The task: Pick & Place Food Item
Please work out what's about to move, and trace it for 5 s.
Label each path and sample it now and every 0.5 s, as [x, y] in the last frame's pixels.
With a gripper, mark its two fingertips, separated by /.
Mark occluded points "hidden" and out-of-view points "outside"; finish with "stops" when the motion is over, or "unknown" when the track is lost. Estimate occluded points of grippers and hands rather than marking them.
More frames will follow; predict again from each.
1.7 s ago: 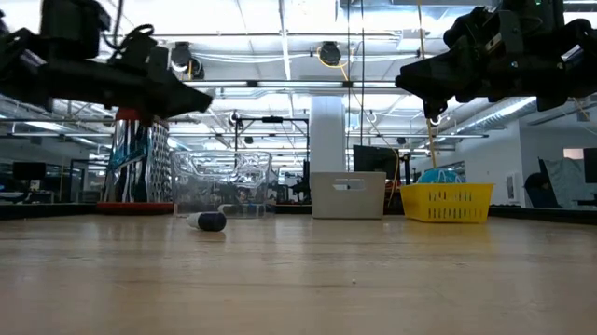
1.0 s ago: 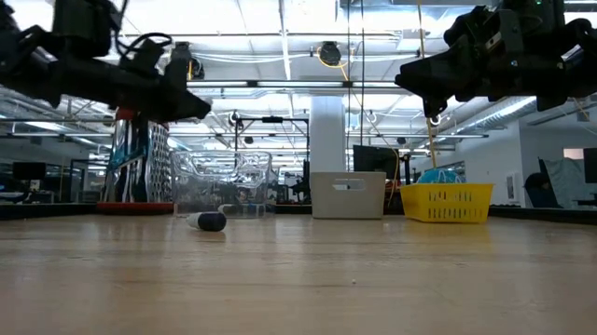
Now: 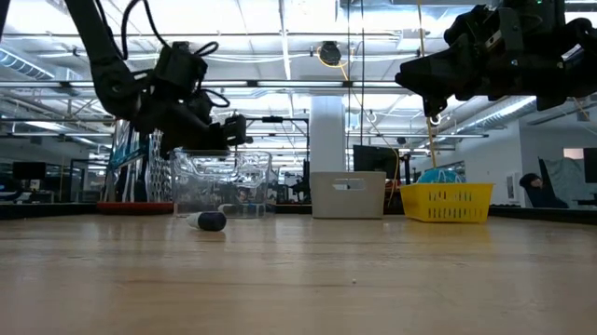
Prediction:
small dark bottle with white cap: [206, 221] [206, 221] [206, 221] [206, 221] [206, 221] [206, 221] [206, 221] [206, 221] [206, 221] [169, 224] [151, 225]
robot's left gripper: [226, 153]/[231, 152] [224, 164]/[229, 163] [233, 165]/[237, 164] [233, 165]/[237, 164] [233, 165]/[237, 164] [230, 169]/[243, 167] [267, 109]/[274, 101] [241, 150]/[232, 138] [237, 208]/[236, 202] [205, 219]/[196, 193] [152, 227]/[134, 215]

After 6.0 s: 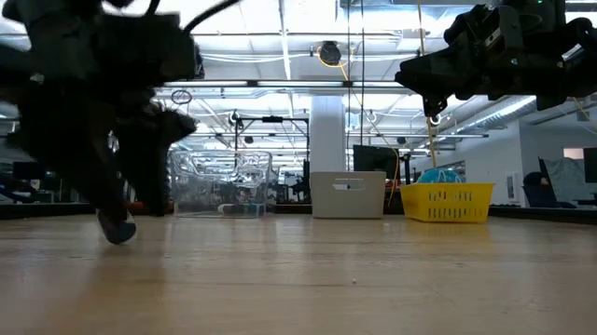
small dark bottle with white cap: [117, 226] [97, 224] [77, 222] [57, 221] [57, 221] [55, 221] [62, 221] [55, 221] [58, 221] [101, 212] [186, 180]
robot's left gripper: [162, 213]/[124, 219] [145, 231]/[110, 239] [155, 174]/[138, 176] [42, 187]/[61, 186] [36, 210]/[68, 209] [29, 211]/[63, 214] [36, 217]/[68, 219] [30, 224]/[60, 228] [46, 228]/[72, 230] [78, 226]/[87, 226] [187, 187]/[192, 184]

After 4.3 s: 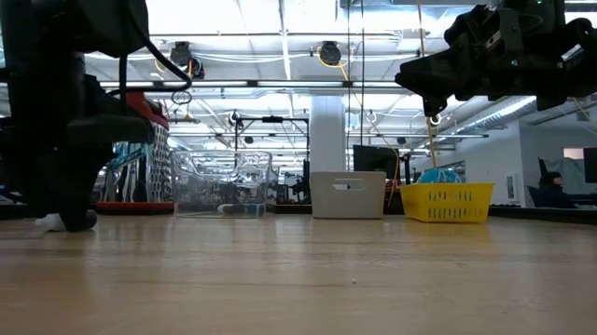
small dark bottle with white cap: [67, 221] [152, 198] [236, 153] [273, 87] [255, 122] [236, 156] [242, 186] [246, 209] stops
robot's left gripper: [57, 227]/[75, 228] [147, 205]/[153, 203] [232, 160]/[236, 157] [272, 93]/[276, 92] [250, 103]/[253, 100] [244, 155]/[247, 152] [240, 166]/[252, 158] [249, 120]/[255, 101] [194, 44]/[184, 19] [161, 49]/[147, 26] [142, 40]/[120, 17]
robot's right gripper: [399, 78]/[394, 85] [399, 76]/[394, 84] [399, 77]/[394, 84] [399, 78]/[394, 86] [400, 84]/[394, 91] [399, 82]/[394, 89] [399, 82]/[394, 89] [399, 81]/[394, 88] [411, 52]/[406, 60] [434, 41]/[428, 50] [446, 46]/[442, 55]

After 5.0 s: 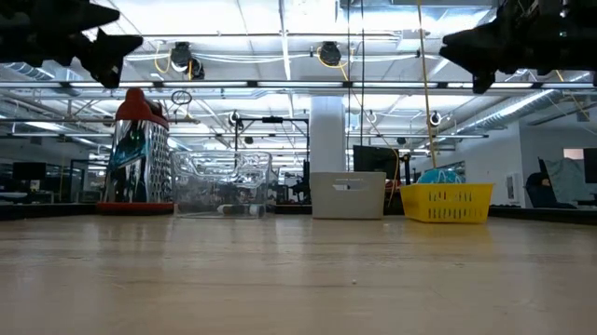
robot's left gripper: [142, 40]/[120, 17] [132, 38]/[108, 16] [139, 59]/[119, 41] [133, 42]/[111, 22] [134, 52]/[113, 33] [137, 66]/[117, 49] stops
robot's right gripper: [446, 46]/[442, 55] [459, 34]/[455, 43] [482, 10]/[475, 21] [481, 20]/[473, 29] [470, 64]/[463, 71] [477, 91]/[468, 97] [477, 107]/[468, 112] stops

